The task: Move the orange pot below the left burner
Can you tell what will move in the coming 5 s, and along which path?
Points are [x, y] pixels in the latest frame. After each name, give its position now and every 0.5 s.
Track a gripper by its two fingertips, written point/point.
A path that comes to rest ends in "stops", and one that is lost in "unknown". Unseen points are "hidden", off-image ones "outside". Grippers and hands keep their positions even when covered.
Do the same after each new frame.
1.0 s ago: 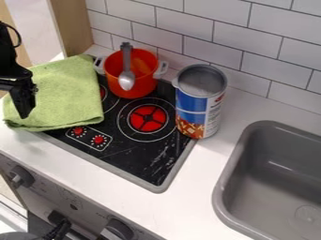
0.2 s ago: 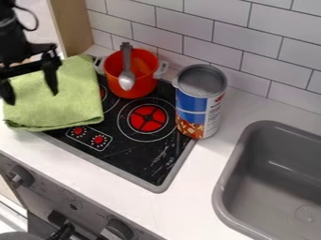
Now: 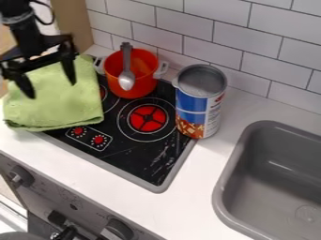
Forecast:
orange pot: [131, 72] [131, 72] [131, 72] [131, 72] [131, 72] [130, 74] [127, 76] [128, 73] [122, 73] [114, 104] [107, 135]
gray spoon: [126, 68] [126, 68] [126, 68] [126, 68] [126, 68] [125, 71] [121, 81] [128, 79] [122, 80] [110, 113] [97, 147]
orange toy food: [140, 66] [140, 66] [140, 66] [140, 66] [140, 66] [137, 69] [123, 78] [120, 76] [114, 76] [105, 107] [96, 139]
black robot gripper: [33, 98]/[73, 84] [55, 87]/[90, 67] [78, 80]/[107, 58] [85, 84]/[114, 63] [89, 90]/[115, 70] [97, 95]/[115, 79] [106, 92]/[112, 86] [104, 88]/[111, 81] [97, 92]/[105, 84] [82, 122]/[93, 114] [68, 151]/[80, 145]

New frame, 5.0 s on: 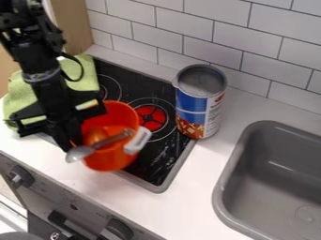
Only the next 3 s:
orange pot: [107, 135] [120, 143] [133, 151] [138, 155] stops
gray spoon: [97, 147] [111, 155] [125, 163] [130, 166] stops
orange toy food: [96, 139] [109, 146] [123, 153] [128, 155] stops
black robot gripper: [68, 151]/[80, 145] [81, 158]/[94, 152] [95, 164]/[108, 159] [88, 158]/[116, 152] [69, 143]/[120, 134] [54, 111]/[102, 105] [33, 100]/[76, 101]

